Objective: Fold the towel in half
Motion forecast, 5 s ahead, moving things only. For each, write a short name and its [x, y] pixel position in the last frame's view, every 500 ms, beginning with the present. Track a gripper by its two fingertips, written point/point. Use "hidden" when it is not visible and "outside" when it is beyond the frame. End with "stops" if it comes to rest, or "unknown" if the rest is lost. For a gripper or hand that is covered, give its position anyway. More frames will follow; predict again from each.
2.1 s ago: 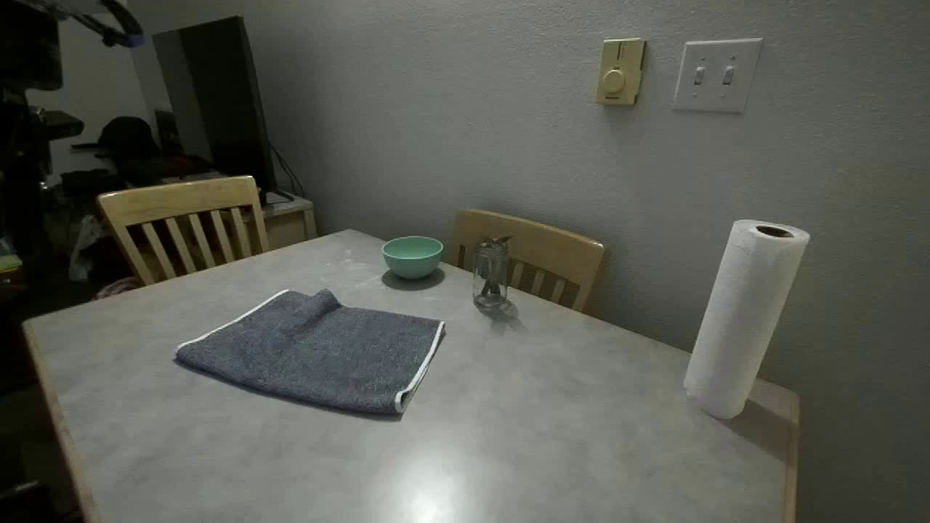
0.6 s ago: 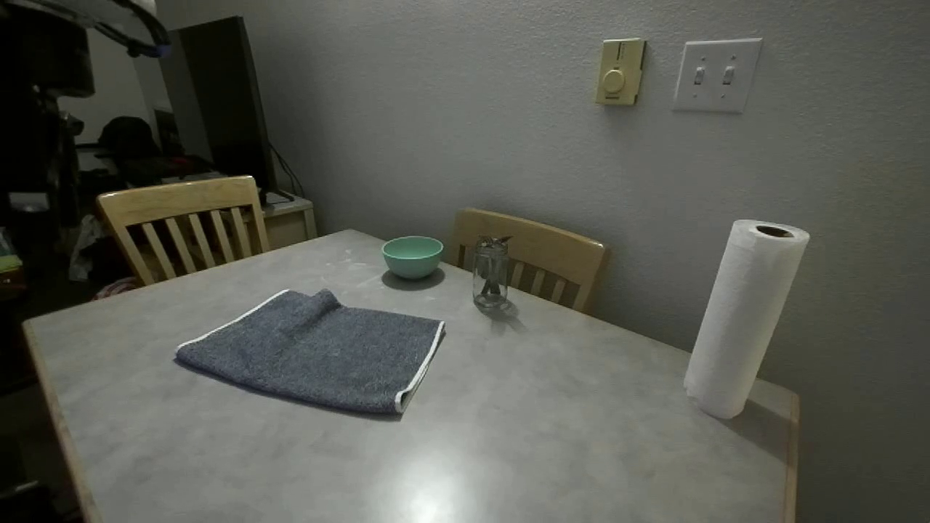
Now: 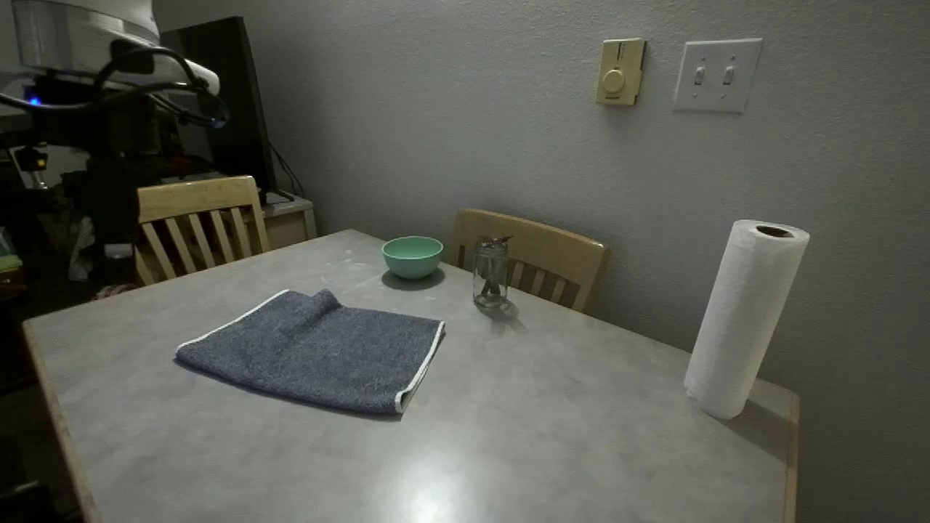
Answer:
gripper: [127, 280]/[119, 262] [131, 287]/[121, 268] [158, 280]/[144, 261] [208, 293]/[189, 273] [240, 327]/[216, 303] [240, 325]/[217, 302] [301, 327]/[257, 310] [324, 339]/[275, 321] [337, 325]/[282, 314] [382, 304]/[322, 302] [403, 310]/[344, 311]

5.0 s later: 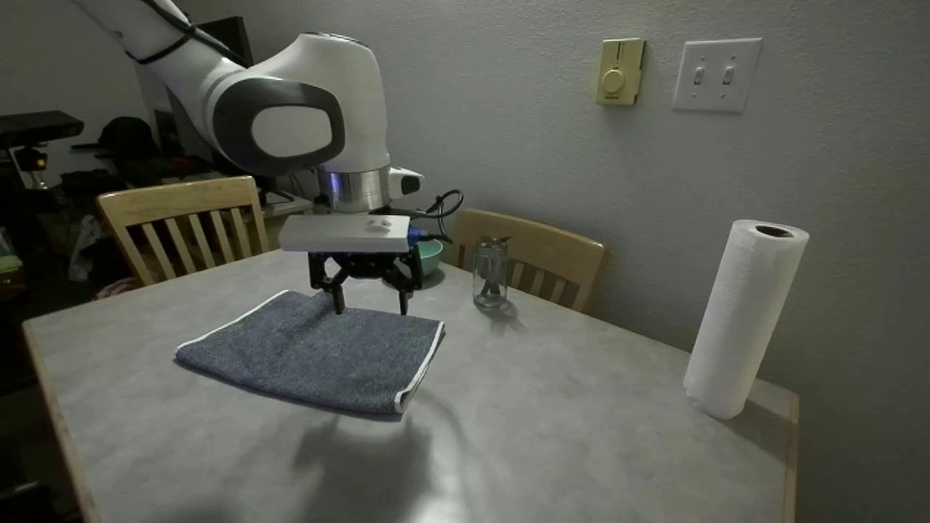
gripper: [403, 310]/[344, 311] [409, 306]/[352, 312] [417, 313]/[366, 317] [421, 327]/[369, 321] [424, 358]/[374, 351] [430, 361]/[381, 352] [442, 370]/[392, 361] [429, 359]/[383, 344] [429, 360]/[383, 343] [429, 360]/[403, 351] [413, 357]/[410, 356]

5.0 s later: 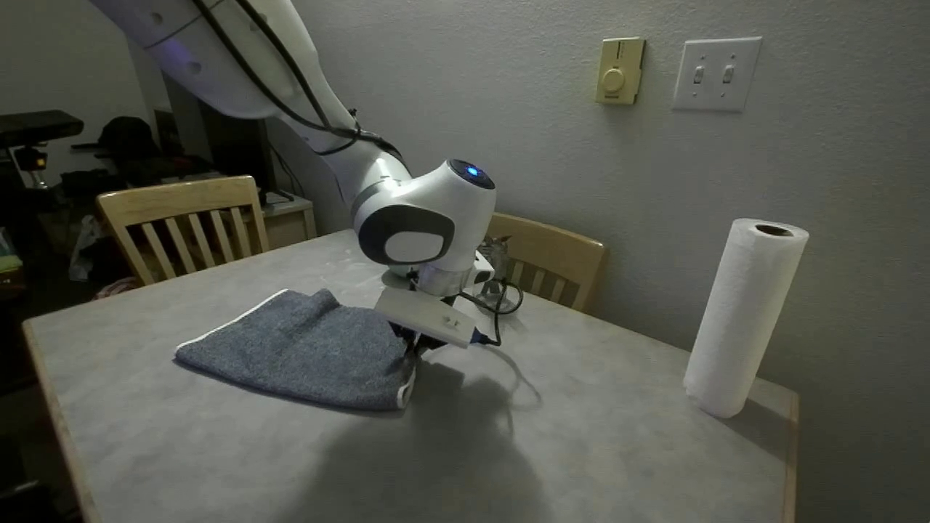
blue-gray towel with white stripes: [314, 350] [310, 350] [316, 359] [324, 369] [323, 362] [316, 344] [307, 338] [303, 343] [299, 346] [292, 342] [287, 340]
gripper: [413, 357]/[410, 356] [410, 358]/[406, 356] [420, 388]/[416, 386] [424, 393]/[419, 390] [412, 316]/[408, 315] [368, 275]/[363, 274] [329, 264]/[324, 263] [311, 283]/[306, 282] [302, 293]/[298, 292] [291, 286]/[287, 285] [288, 293]/[283, 291]

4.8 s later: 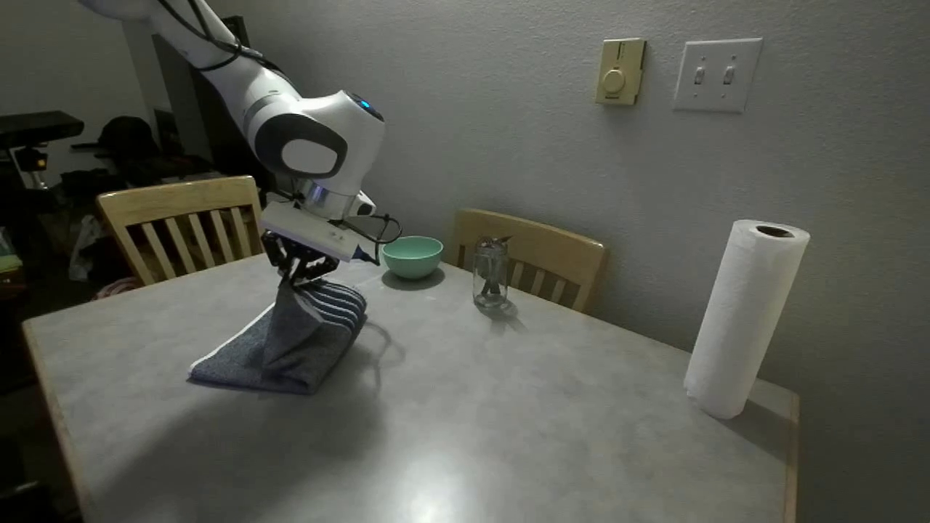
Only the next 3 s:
gripper: [289, 289]/[285, 287] [287, 297]/[283, 296] [281, 297]/[275, 295] [292, 288]/[259, 278] [326, 274]/[276, 262] [355, 239]/[301, 232] [357, 224]/[302, 218]

